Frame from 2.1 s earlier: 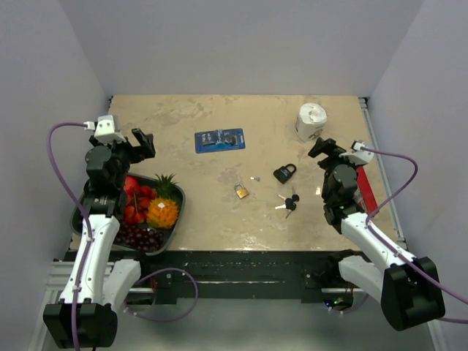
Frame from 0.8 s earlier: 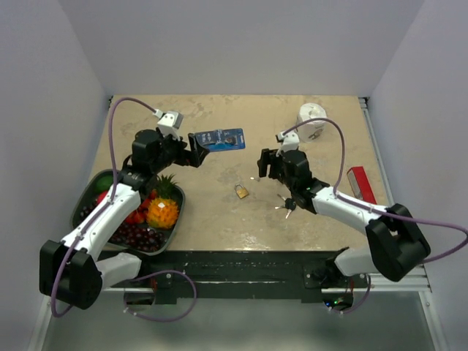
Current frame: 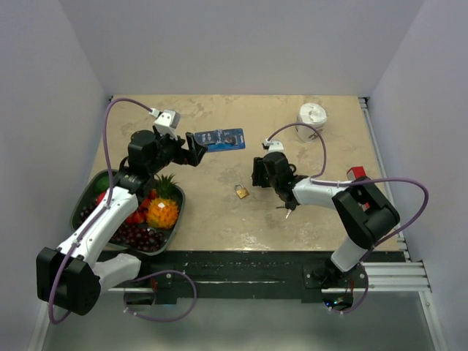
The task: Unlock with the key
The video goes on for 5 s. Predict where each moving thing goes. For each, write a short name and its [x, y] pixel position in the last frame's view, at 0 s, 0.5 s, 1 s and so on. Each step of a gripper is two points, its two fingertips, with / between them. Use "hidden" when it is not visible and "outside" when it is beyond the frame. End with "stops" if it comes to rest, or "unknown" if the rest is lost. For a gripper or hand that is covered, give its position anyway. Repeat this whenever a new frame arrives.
small silver key: [255, 178] [255, 178] [255, 178] [255, 178] hidden [241, 166] [233, 157] [231, 154] stops
robot's left gripper: [185, 141]/[206, 147] [185, 141]/[206, 148] [186, 142]/[207, 148] [187, 142]/[208, 149] [188, 143]/[208, 150] [200, 143]/[217, 155] [209, 145]/[222, 160] [215, 151]/[227, 167] [215, 149]/[228, 163] [225, 150]/[235, 162] [232, 153]/[236, 157]
robot's right gripper: [253, 176]/[264, 175] [256, 178]/[265, 177] [258, 176]/[264, 176] [258, 176]/[261, 176] [255, 176]/[255, 176] [240, 161]/[240, 161] [231, 147]/[231, 147] stops

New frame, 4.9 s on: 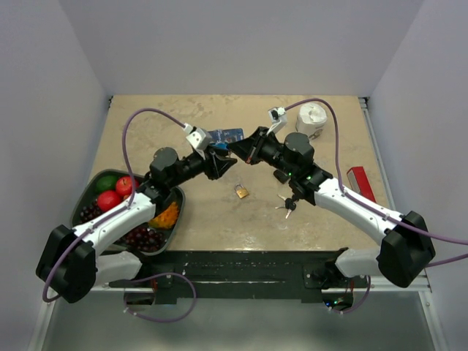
small silver key: [230, 153] hidden [232, 170] [229, 191] [229, 195] hidden [227, 200] [228, 192] hidden hidden hidden
robot's left gripper: [230, 152]/[236, 159] [236, 156]/[236, 157] [234, 173]/[234, 174] [231, 199]/[231, 199] [230, 203]/[230, 203] [230, 203]/[230, 203] [224, 189]/[227, 204] [209, 166]/[217, 178] [212, 179]/[219, 173] [211, 183]/[214, 172] [213, 182]/[214, 171]
robot's right gripper: [228, 145]/[228, 145] [228, 146]/[228, 146] [233, 155]/[235, 154] [237, 172]/[244, 165] [227, 198]/[230, 192] [226, 198]/[227, 195] [228, 196]/[228, 196] [229, 188]/[229, 188] [222, 182]/[222, 182] [216, 178]/[216, 178] [211, 181]/[211, 181]

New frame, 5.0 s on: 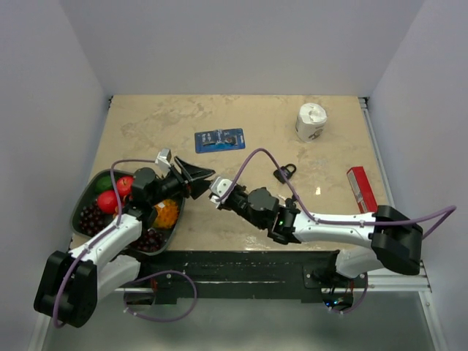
robot's left gripper: [214, 182]/[214, 171] [215, 182]/[216, 174] [217, 181]/[217, 179] [218, 181]/[218, 181] [212, 159]/[212, 159] [215, 158]/[215, 158] [220, 164]/[220, 164] [225, 166]/[225, 166] [225, 164]/[225, 164] stops
robot's right gripper: [211, 182]/[211, 182] [208, 184]/[208, 184] [209, 186]/[209, 186] [210, 190]/[211, 189] [227, 171]/[237, 160] [224, 173]/[229, 162] [221, 172]/[223, 162] [215, 175]/[216, 170] [215, 174]/[215, 170] [215, 174]/[215, 169] [215, 183]/[216, 176]

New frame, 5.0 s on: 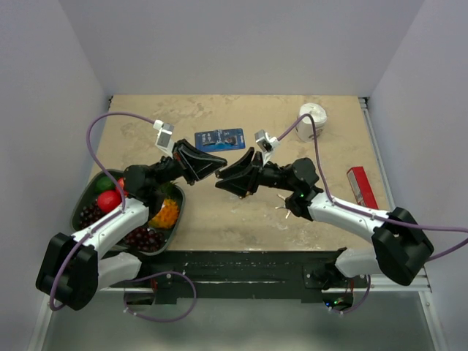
small silver key: [218, 173] [218, 174] hidden hidden hidden [235, 160] [265, 148] [275, 151] [280, 152] [278, 152] [276, 153]
robot's left gripper: [226, 161]/[226, 161] [226, 163]/[226, 163] [227, 164]/[227, 164] [227, 165]/[227, 165] [225, 153]/[227, 166] [210, 140]/[222, 153] [221, 168]/[236, 167] [227, 187]/[245, 185] [234, 190]/[251, 187] [237, 186]/[254, 185] [231, 190]/[249, 192]
robot's right gripper: [216, 183]/[216, 175] [216, 182]/[216, 174] [216, 178]/[216, 174] [216, 175]/[216, 175] [217, 173]/[217, 173] [233, 162]/[233, 162] [265, 149]/[265, 149] [273, 153]/[273, 153] [279, 153]/[279, 153] [275, 155]/[275, 155] [274, 155]/[274, 155]

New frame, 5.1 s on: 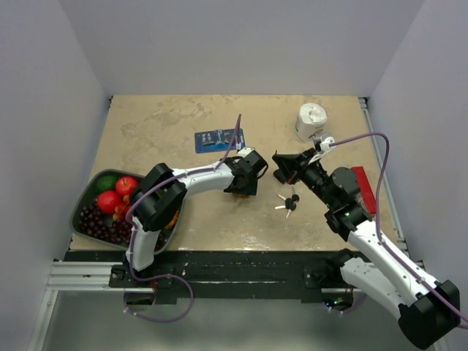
small silver key: [276, 153] [276, 153] [275, 159] [259, 177] [239, 192] [233, 196] hidden hidden hidden hidden hidden
brass padlock: [241, 192] [241, 192] hidden hidden [232, 188] [231, 189] [230, 189] [229, 189] [229, 188] stops
robot's left gripper: [233, 190]/[249, 192] [237, 192]/[247, 194] [239, 193]/[247, 194] [234, 189]/[242, 188] [227, 186]/[234, 185] stops
robot's right gripper: [274, 155]/[274, 155] [274, 156]/[274, 156] [273, 159]/[273, 159] [255, 184]/[255, 184] [238, 194]/[238, 194] [233, 199]/[233, 199] stops

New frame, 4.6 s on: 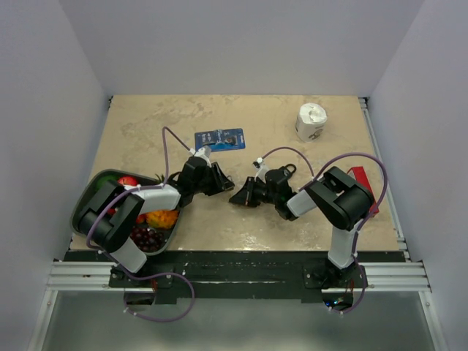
brass padlock: [229, 184] [229, 185] [230, 187] [231, 186] [231, 183] [233, 182] [235, 180] [237, 179] stops
robot's left gripper: [226, 186]/[232, 184] [226, 189]/[232, 187] [227, 190]/[233, 187] [228, 188]/[234, 186] [229, 186]/[235, 184] [231, 184]/[237, 182] [232, 184]/[239, 183] [236, 183]/[242, 182] [236, 182]/[243, 181] [238, 183]/[245, 182] [239, 184]/[246, 183]
robot's right gripper: [230, 199]/[230, 199] [230, 199]/[230, 199] [230, 199]/[230, 199] [230, 198]/[230, 198] [231, 195]/[231, 195] [233, 192]/[233, 192] [235, 192]/[235, 192] [239, 191]/[239, 191] [239, 189]/[239, 189] [242, 187]/[242, 187] [244, 188]/[244, 188]

